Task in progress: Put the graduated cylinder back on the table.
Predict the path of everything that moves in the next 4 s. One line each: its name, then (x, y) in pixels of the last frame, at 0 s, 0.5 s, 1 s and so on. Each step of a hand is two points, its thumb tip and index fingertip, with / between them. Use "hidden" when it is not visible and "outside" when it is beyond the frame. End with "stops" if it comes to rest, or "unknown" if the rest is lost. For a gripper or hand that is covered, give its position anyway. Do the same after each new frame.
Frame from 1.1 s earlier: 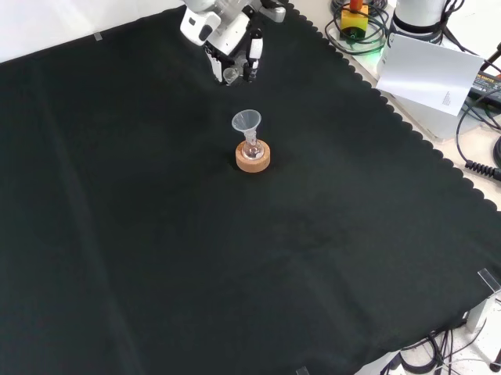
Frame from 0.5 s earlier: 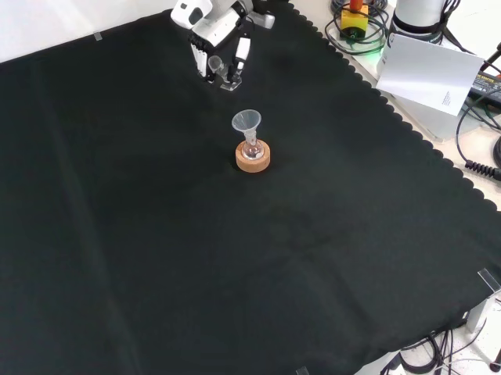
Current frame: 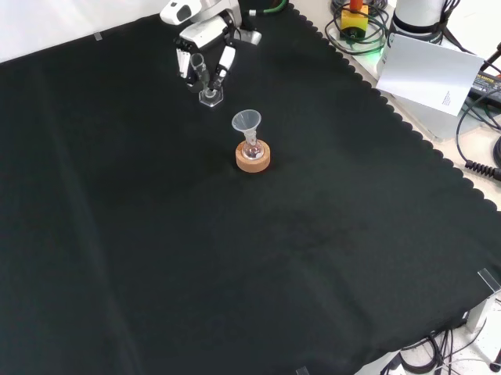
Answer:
clear graduated cylinder: (204, 80) (191, 91) (183, 99) (181, 103) (180, 107) (180, 109) (179, 109) stops
white and black robot hand: (213, 87)/(191, 84) (198, 99)/(179, 100) (189, 108)/(172, 109) (187, 113)/(170, 113) (187, 115)/(169, 117) (187, 118)/(167, 120) (186, 119)/(163, 122) (186, 112)/(150, 113) (188, 96)/(140, 91)

